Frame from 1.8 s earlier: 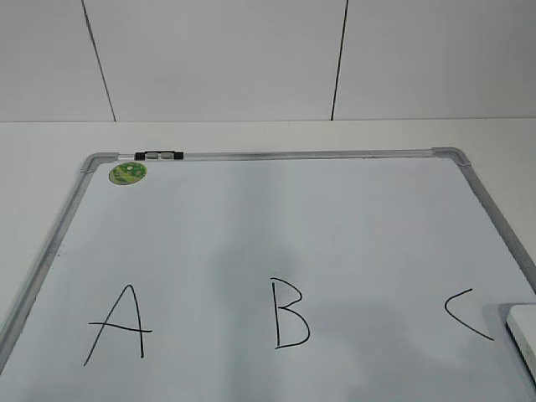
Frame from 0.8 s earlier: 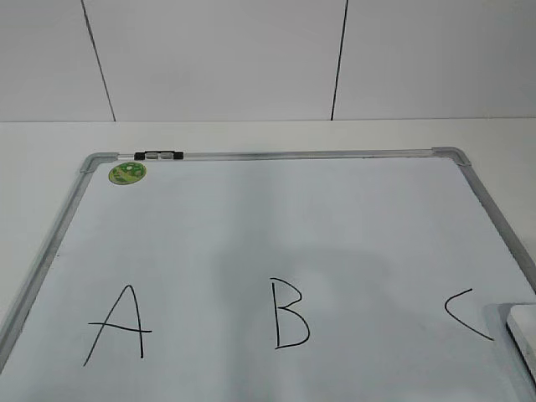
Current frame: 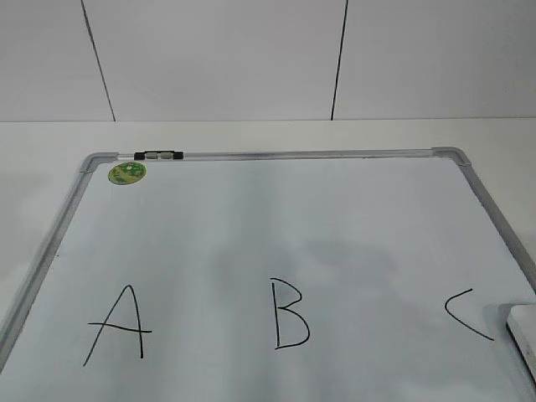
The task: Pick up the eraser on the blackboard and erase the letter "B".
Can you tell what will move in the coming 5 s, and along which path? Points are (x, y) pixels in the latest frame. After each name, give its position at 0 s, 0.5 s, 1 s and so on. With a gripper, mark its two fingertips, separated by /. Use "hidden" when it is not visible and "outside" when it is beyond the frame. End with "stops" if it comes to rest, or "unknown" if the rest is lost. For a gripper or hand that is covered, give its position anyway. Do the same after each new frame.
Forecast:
left gripper: outside outside (6, 216)/(0, 216) (25, 233)/(2, 233) (36, 241)/(13, 241) (43, 237)/(20, 237) (50, 248)/(28, 248) (51, 254)/(35, 254) stops

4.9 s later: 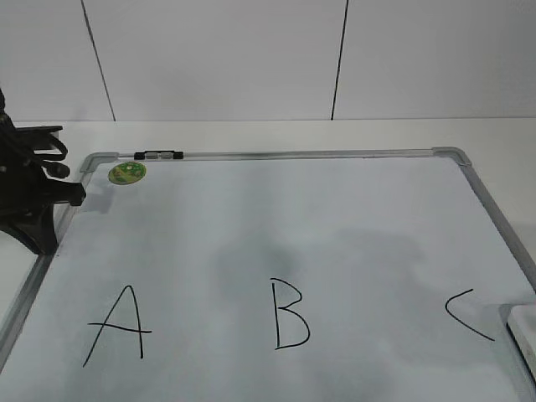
right gripper: outside outside outside outside (532, 354)/(534, 348) (534, 374)/(534, 365) (534, 387)/(534, 377) stops

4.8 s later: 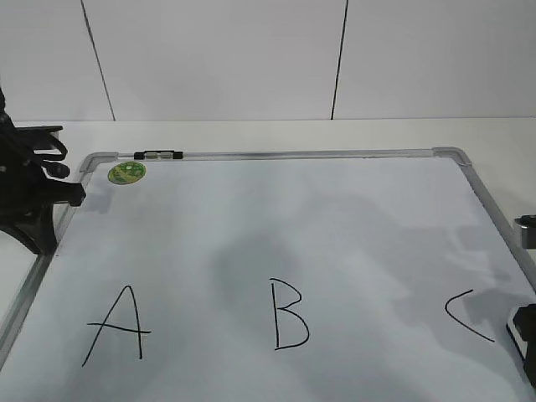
white board eraser: (528, 342) (528, 342) (526, 313) (490, 292) (421, 285) (379, 282) (363, 284) (336, 302) (309, 311) (327, 290) (333, 279)
right gripper: (533, 386)/(534, 376) (534, 387)/(534, 376) (525, 338)/(534, 328) (471, 301)/(512, 289) (386, 289)/(455, 272) (348, 288)/(408, 269) (333, 292)/(391, 272) (305, 314)/(363, 287) (277, 326)/(334, 293) (297, 301)/(354, 276) (304, 289)/(361, 267)

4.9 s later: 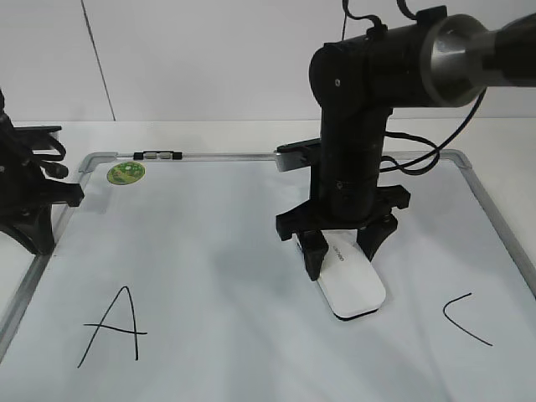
white board eraser: (342, 271) (288, 322) (264, 339) (292, 278) (321, 217) (379, 193) (437, 187) (473, 209) (484, 211) (492, 215) (489, 220)
right gripper: (314, 280)/(370, 260) (254, 338)/(311, 303) (227, 359)/(286, 320) (260, 291)/(318, 265) (292, 223)/(349, 211) (350, 197)/(408, 189) (408, 190)/(468, 185) (445, 213)/(505, 207) (457, 216)/(517, 209) (465, 219)/(524, 212) (463, 224)/(520, 218)

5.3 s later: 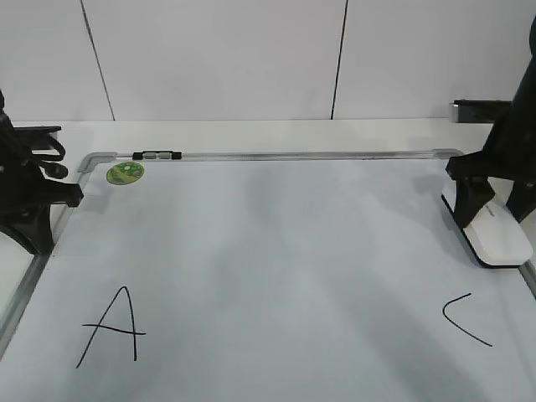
left gripper: (44, 255)/(35, 255) (44, 255)/(35, 255) (44, 255)/(35, 255) (44, 256)/(35, 256) (44, 256)/(34, 256) (44, 242)/(25, 242) (29, 217)/(11, 217) (1, 192)/(0, 192) outside outside outside
right gripper: (461, 228)/(518, 222) (461, 228)/(518, 222) (460, 230)/(515, 227) (465, 215)/(522, 214) (482, 168)/(531, 168) (517, 136)/(534, 136) outside outside outside outside outside

